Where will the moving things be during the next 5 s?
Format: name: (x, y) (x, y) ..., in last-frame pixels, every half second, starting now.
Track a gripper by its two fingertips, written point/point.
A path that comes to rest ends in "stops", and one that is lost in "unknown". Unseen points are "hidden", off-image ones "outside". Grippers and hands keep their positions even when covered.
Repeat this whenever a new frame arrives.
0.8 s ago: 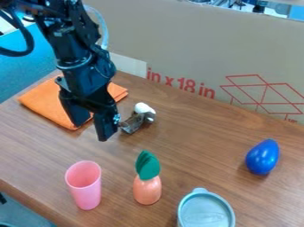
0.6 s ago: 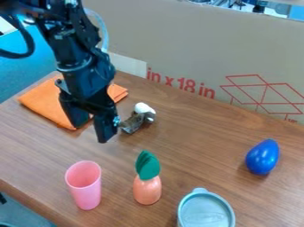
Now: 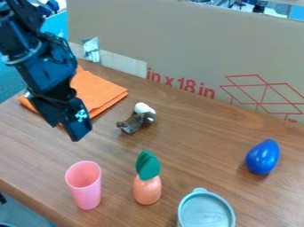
pink plastic cup: (84, 184) (84, 184) (83, 185) (79, 186) (97, 160) (140, 128) (178, 107) (183, 103) (180, 103) stops
black robot gripper: (56, 124)/(79, 138) (54, 145)/(75, 162) (55, 162)/(73, 177) (61, 171)/(72, 179) (81, 147)/(89, 153) (126, 117)/(133, 121) (165, 99)/(172, 101) (171, 97)/(176, 98) (166, 92)/(181, 96) (152, 82)/(175, 90) (128, 89)/(153, 103)

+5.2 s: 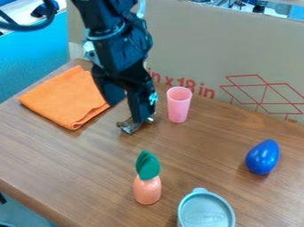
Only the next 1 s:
black robot gripper: (114, 104)/(141, 121) (115, 111)/(142, 127) (115, 118)/(143, 134)

